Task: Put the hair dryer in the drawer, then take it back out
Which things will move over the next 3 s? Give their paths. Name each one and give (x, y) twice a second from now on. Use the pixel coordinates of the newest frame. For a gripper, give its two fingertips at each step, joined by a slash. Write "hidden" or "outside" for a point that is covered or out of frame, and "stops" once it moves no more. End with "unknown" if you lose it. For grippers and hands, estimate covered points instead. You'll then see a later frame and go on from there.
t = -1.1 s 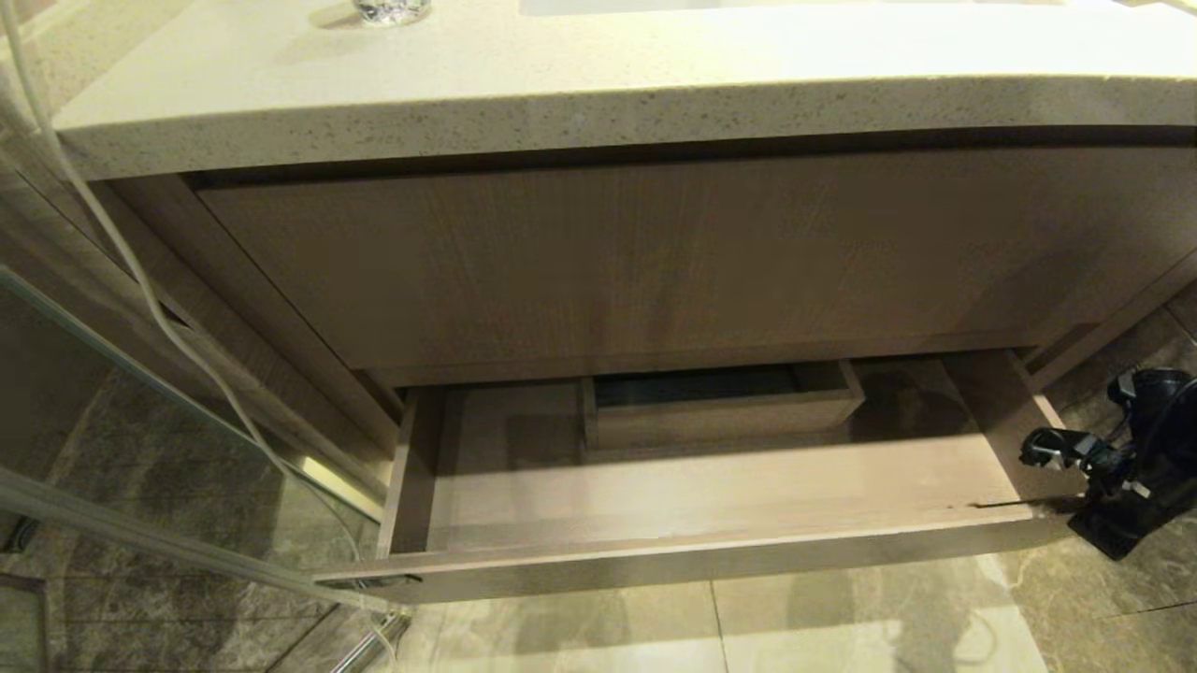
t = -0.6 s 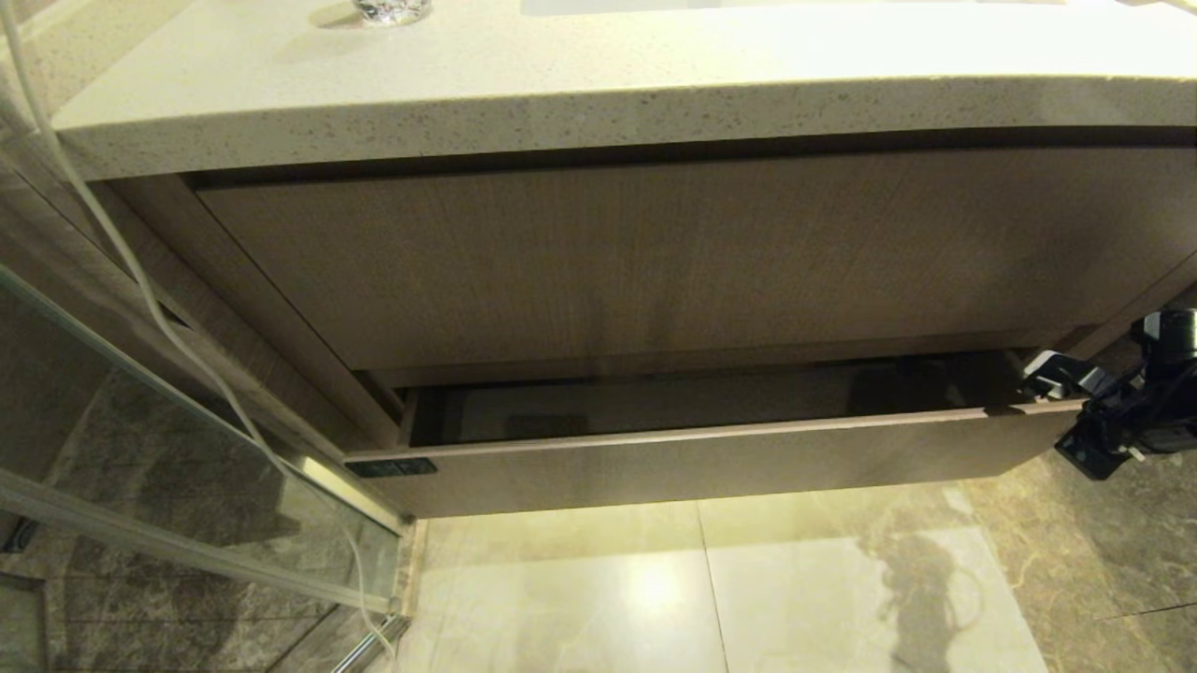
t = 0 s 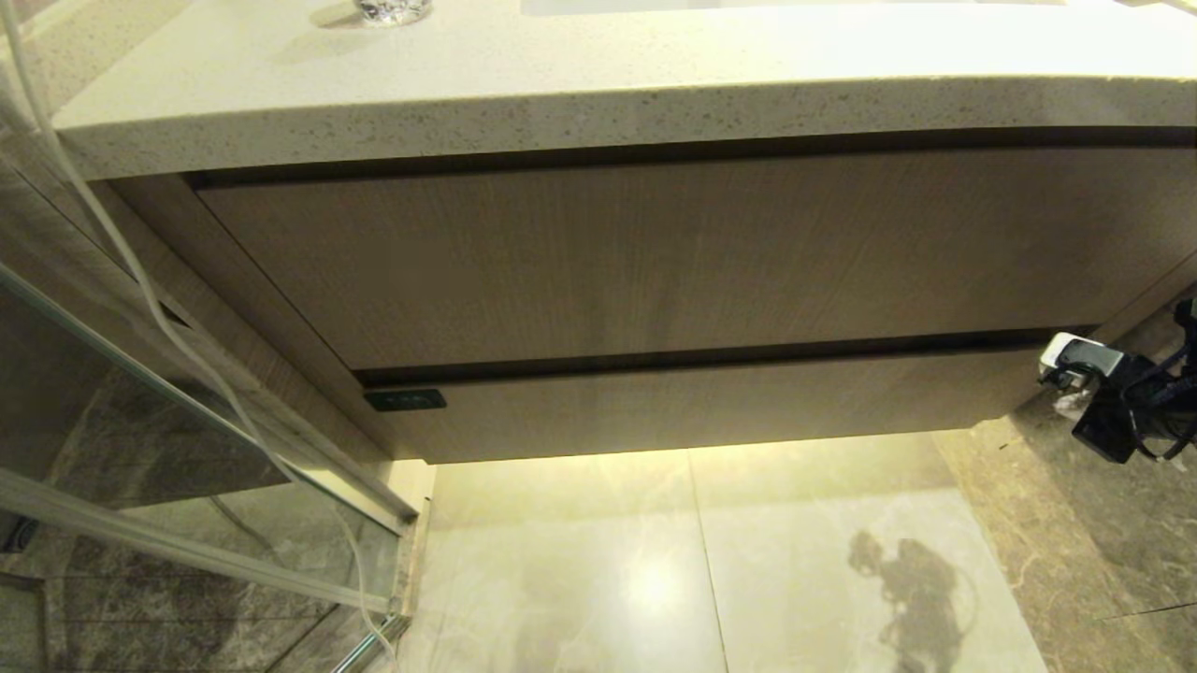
robot's right gripper: (1051, 395)/(1053, 393) (1061, 390)/(1062, 388) (1128, 410)/(1131, 408) outside outside outside outside

